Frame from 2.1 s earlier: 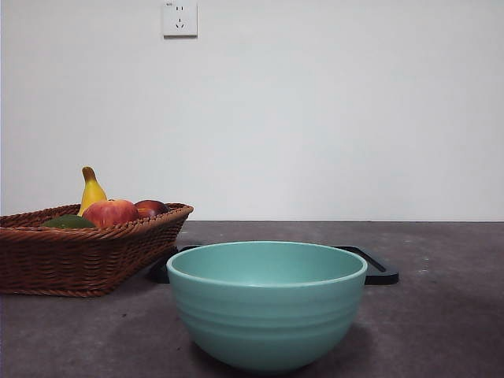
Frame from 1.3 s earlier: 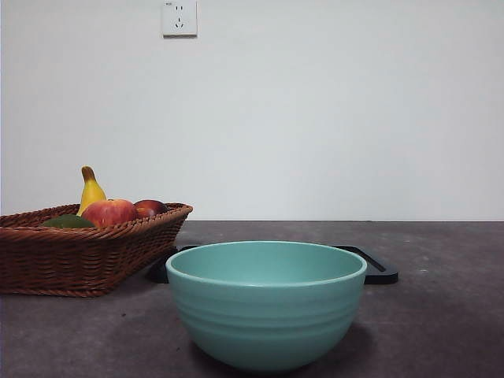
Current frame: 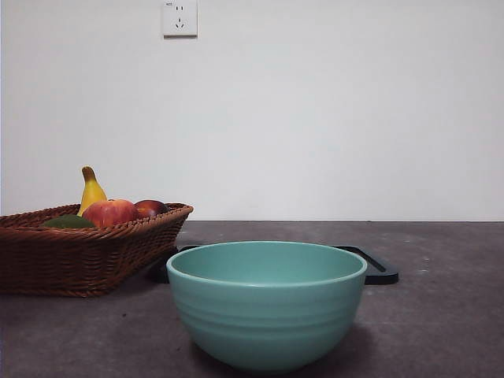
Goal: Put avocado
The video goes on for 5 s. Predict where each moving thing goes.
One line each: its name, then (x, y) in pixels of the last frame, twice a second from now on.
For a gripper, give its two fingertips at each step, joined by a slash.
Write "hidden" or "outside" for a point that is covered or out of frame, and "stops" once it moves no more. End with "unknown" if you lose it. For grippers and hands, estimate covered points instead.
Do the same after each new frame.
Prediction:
green avocado: (68, 235) (68, 235) (68, 235) (68, 228) (99, 180) (224, 189) (258, 282) (265, 294) stops
left gripper: outside outside (18, 176)/(72, 163) (39, 237)/(90, 234) (80, 180)/(128, 177) (205, 193)/(258, 187) (236, 289)/(291, 291) (250, 260)/(307, 258) (216, 167)/(270, 145) (90, 89)/(133, 41) (28, 58)/(65, 1)
right gripper: outside outside outside outside outside outside outside outside outside (495, 58)/(502, 118) (376, 72)/(417, 126)

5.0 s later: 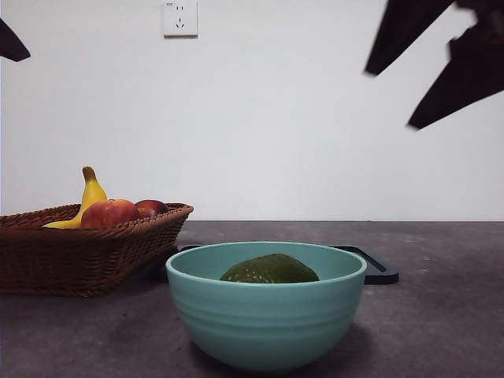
green avocado: (269, 294) (269, 294) (266, 293) (251, 263) (252, 209) (271, 217) (268, 235) stops
teal bowl: (266, 305) (266, 305) (263, 305) (246, 274) (247, 217) (268, 222) (265, 239) stops
left gripper: (26, 57)/(63, 0) (26, 57)/(63, 0) (26, 57)/(63, 0) (26, 57)/(63, 0) (26, 57)/(63, 0) (26, 57)/(63, 0) (26, 57)/(63, 0) (25, 57)/(62, 0) (25, 57)/(62, 0) (25, 57)/(62, 0) (30, 45)/(55, 6)
right gripper: (369, 73)/(412, 127) (295, 222)/(343, 233) (293, 264)/(321, 261) (290, 239)/(298, 237) (289, 193)/(295, 191) (302, 205)/(307, 203) (301, 202)/(315, 203) (320, 114)/(344, 121) (387, 18)/(402, 28) (440, 20)/(444, 26) (436, 11)/(441, 17)

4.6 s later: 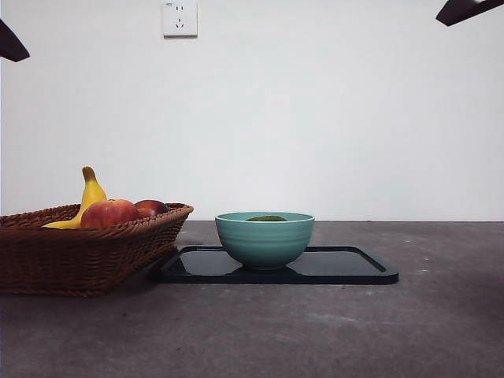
left gripper: (25, 57)/(62, 0) (31, 42)/(53, 8) (36, 27)/(44, 16) outside outside outside outside outside outside outside outside
right gripper: (439, 17)/(444, 24) (435, 10)/(440, 16) (430, 2)/(436, 8) (430, 2)/(436, 8) (430, 2)/(436, 8) (430, 2)/(436, 8) (430, 2)/(436, 8) (430, 2)/(436, 8) (430, 2)/(436, 8) outside outside

